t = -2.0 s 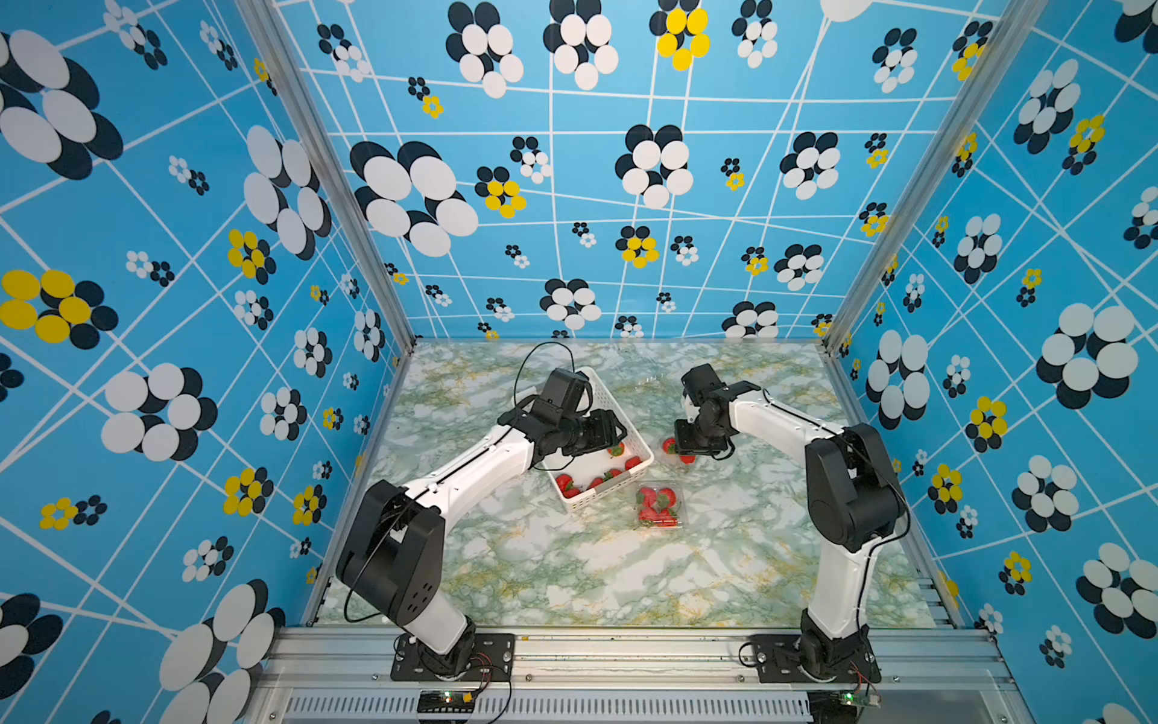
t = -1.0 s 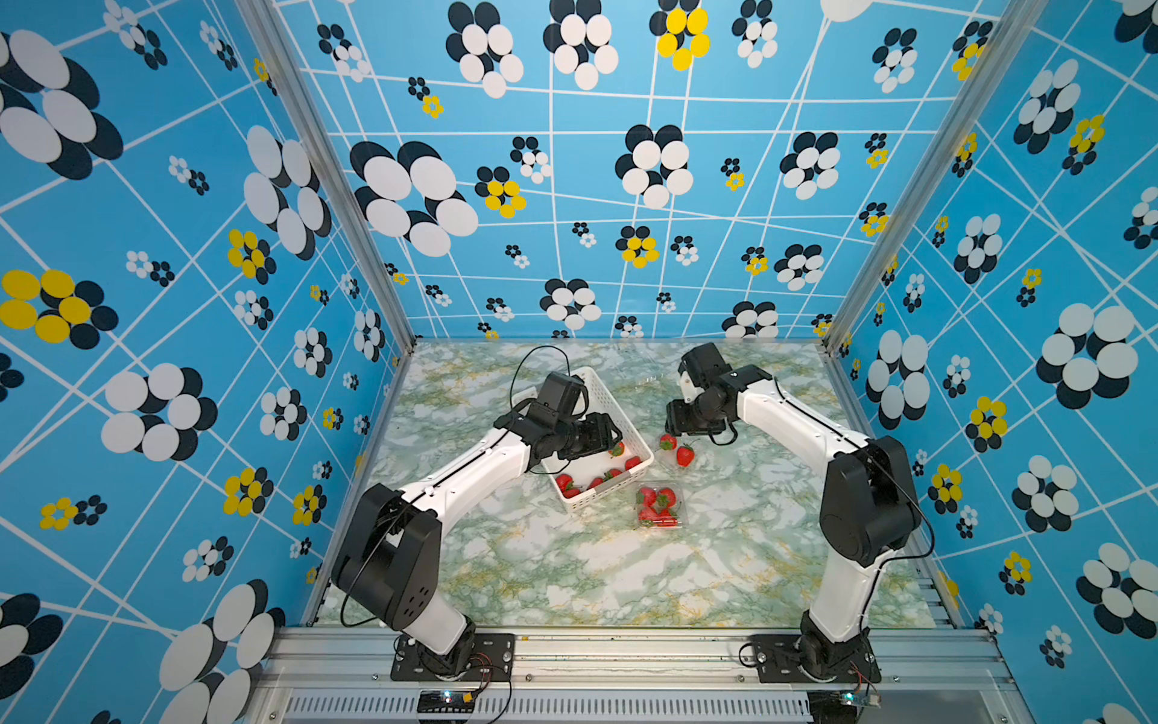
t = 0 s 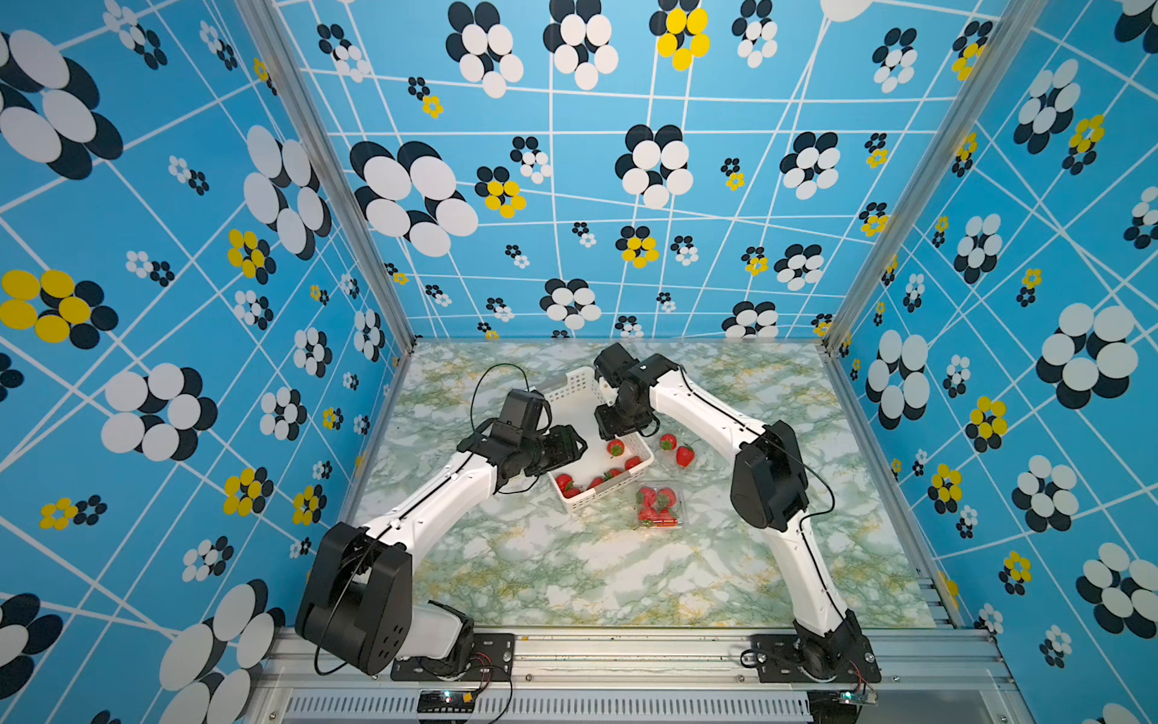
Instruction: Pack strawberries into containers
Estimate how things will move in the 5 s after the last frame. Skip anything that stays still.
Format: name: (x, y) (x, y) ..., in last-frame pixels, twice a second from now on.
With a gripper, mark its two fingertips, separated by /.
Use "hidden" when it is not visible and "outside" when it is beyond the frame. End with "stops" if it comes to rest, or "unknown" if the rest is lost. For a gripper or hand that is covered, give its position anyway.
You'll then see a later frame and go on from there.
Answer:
red strawberry: (615, 447) hidden hidden hidden hidden hidden (668, 458) stops
robot's left gripper: (563, 456)/(586, 446) (565, 453)/(587, 443) (565, 453)/(588, 443) (565, 453)/(588, 443) (578, 449)/(601, 440) (586, 446)/(609, 437) (586, 446)/(609, 437) (585, 445)/(608, 437) (564, 447)/(588, 437) stops
robot's right gripper: (602, 436)/(622, 430) (604, 451)/(622, 445) (605, 455)/(621, 449) (607, 449)/(622, 444) (655, 411)/(672, 407) (671, 438)/(688, 436) (670, 443)/(689, 441) (668, 439)/(693, 436) (616, 425)/(636, 419) (607, 455)/(624, 449) (611, 466)/(626, 460)

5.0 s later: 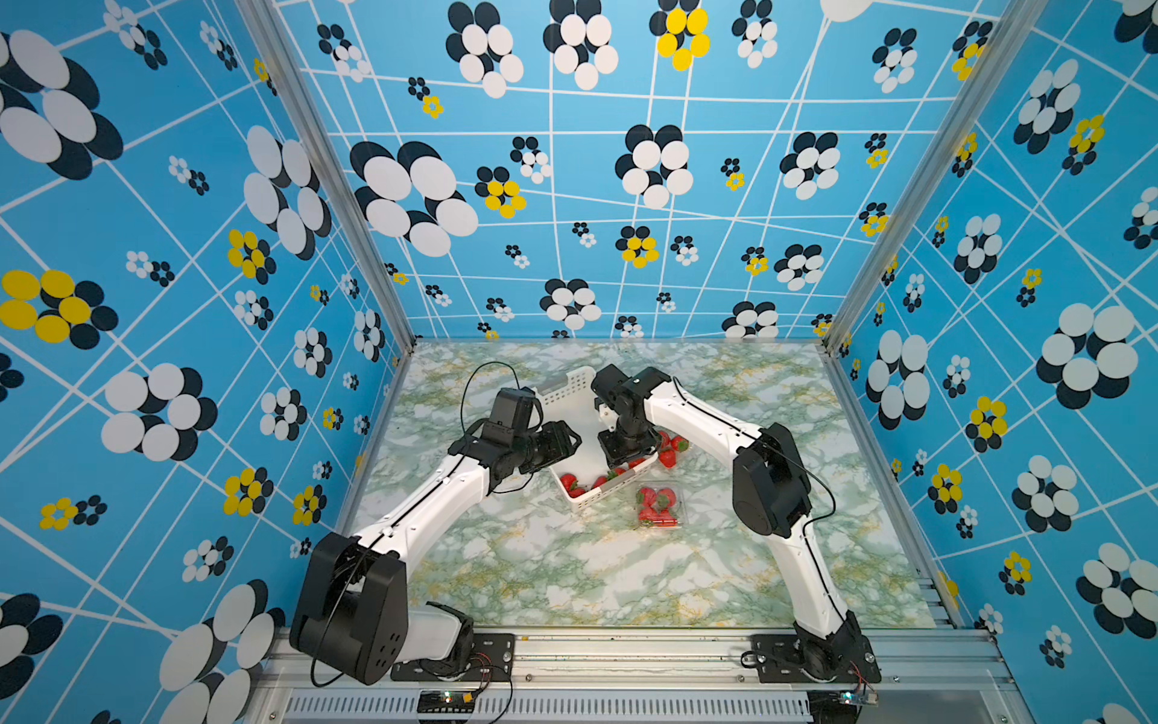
red strawberry: (617, 472) (617, 473) (617, 474) (617, 474) hidden hidden hidden hidden hidden hidden (675, 422)
robot's left gripper: (557, 451)/(580, 440) (560, 456)/(582, 444) (560, 456)/(583, 445) (561, 456)/(583, 446) (564, 453)/(586, 442) (565, 454)/(587, 443) (566, 454)/(589, 444) (567, 455)/(590, 444) (567, 454)/(590, 443) (577, 444)/(600, 434) (618, 407)/(642, 400)
robot's right gripper: (611, 466)/(626, 460) (614, 471)/(629, 465) (611, 480)/(626, 474) (612, 476)/(621, 472) (618, 459)/(626, 455) (615, 468)/(630, 463) (610, 479)/(625, 474) (608, 486)/(626, 479) (612, 482)/(626, 477) (630, 429)/(645, 425) (667, 417)/(681, 417)

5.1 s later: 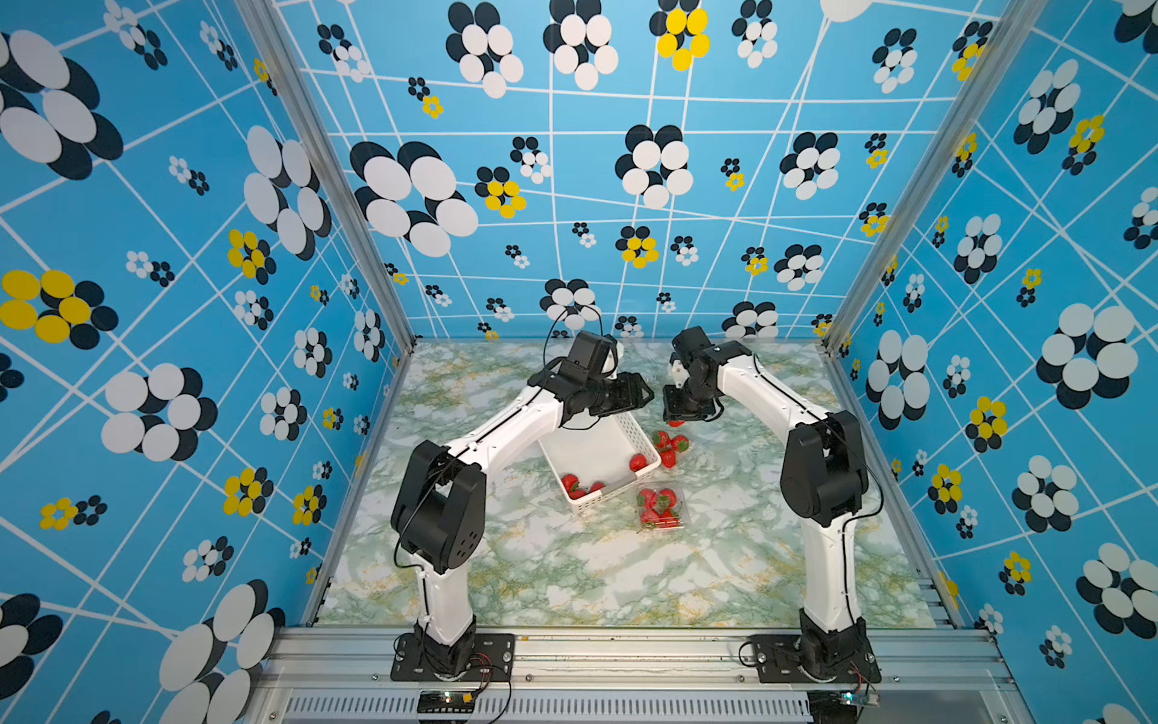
white plastic basket: (593, 440) (593, 440) (593, 440) (593, 440) (593, 440) (589, 441) (566, 443) (550, 444) stops
red strawberry: (637, 462) (637, 462) (637, 462) (637, 462) (637, 462) (632, 463) (604, 473) (585, 480) (575, 483) stops
robot's left gripper: (629, 401)/(653, 395) (641, 407)/(665, 401) (644, 406)/(667, 400) (653, 408)/(676, 402) (656, 426)/(680, 421) (654, 430)/(678, 424) (642, 444)/(667, 439) (613, 459)/(638, 452) (634, 443)/(657, 436) (645, 445)/(667, 437) (648, 449)/(669, 441)
robot's right gripper: (666, 418)/(680, 418) (668, 428)/(682, 428) (667, 435)/(683, 435) (673, 418)/(697, 419) (715, 418)/(740, 423) (727, 408)/(752, 415) (732, 390)/(755, 399) (724, 398)/(746, 404) (720, 401)/(740, 407) (714, 408)/(733, 414) (709, 414)/(726, 421)

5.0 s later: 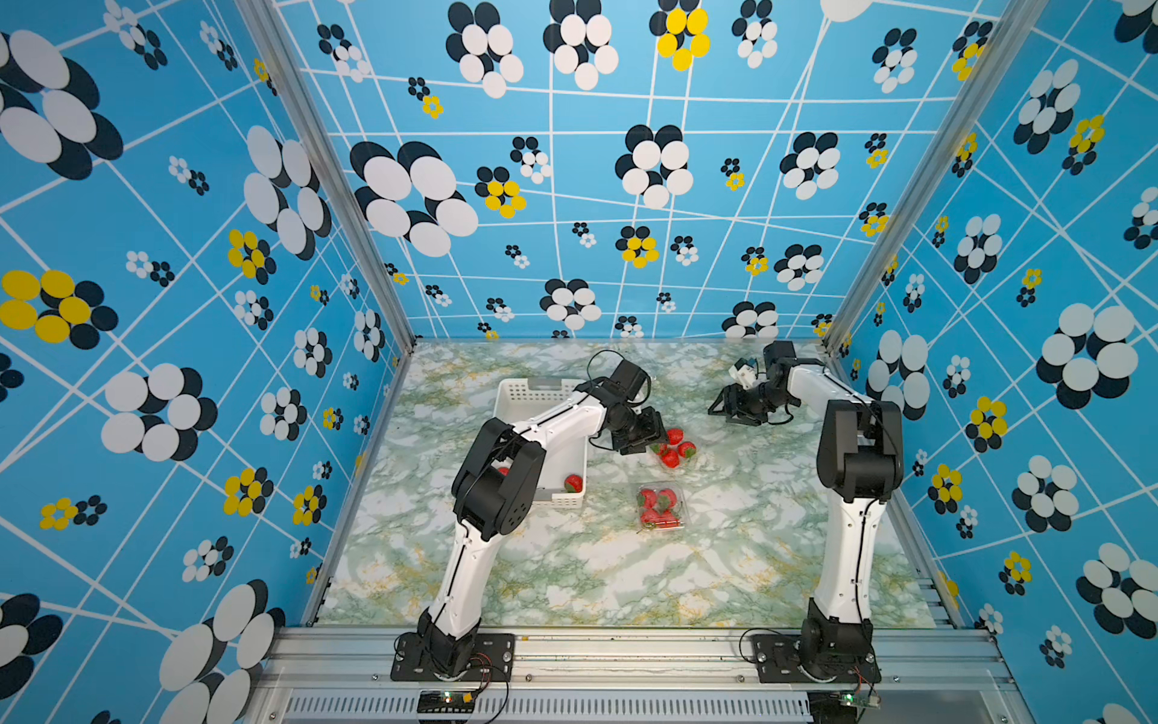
red strawberry: (669, 458) (655, 462) stops
robot's left gripper: (648, 449)/(669, 440) (648, 450)/(669, 442) (648, 451)/(669, 443) (647, 451)/(668, 443) (645, 446)/(666, 438) (625, 452)/(646, 444) (627, 453)/(647, 444) (630, 461)/(648, 451) (628, 462)/(644, 450) (624, 454)/(639, 442) (618, 460)/(632, 447)
robot's right gripper: (709, 413)/(726, 420) (708, 429)/(724, 437) (704, 422)/(717, 430) (700, 421)/(710, 430) (700, 419)/(708, 429) (698, 420)/(707, 429) (696, 420)/(704, 429) (691, 417)/(699, 425) (676, 422)/(684, 430) (658, 427)/(667, 435) (646, 437)/(654, 445)

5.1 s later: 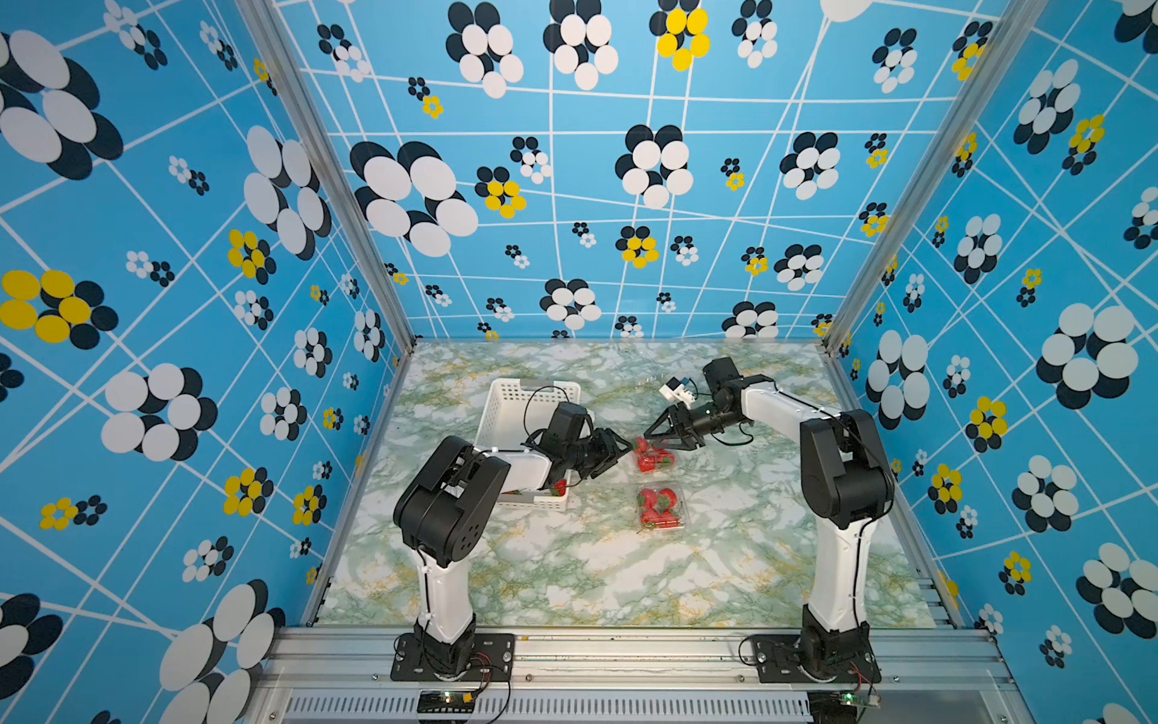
white plastic basket: (528, 445) (519, 445) (518, 445) (518, 445) (518, 445) (518, 445) (515, 445) (513, 446) stops
robot's left gripper: (617, 459)/(632, 447) (612, 455)/(625, 442) (618, 454)/(632, 441) (624, 458)/(636, 447) (629, 452)/(636, 446) (626, 449)/(633, 441) (627, 443)/(632, 437) (630, 439)/(633, 436) (627, 441)/(635, 432) (622, 449)/(630, 440) (618, 453)/(626, 444)

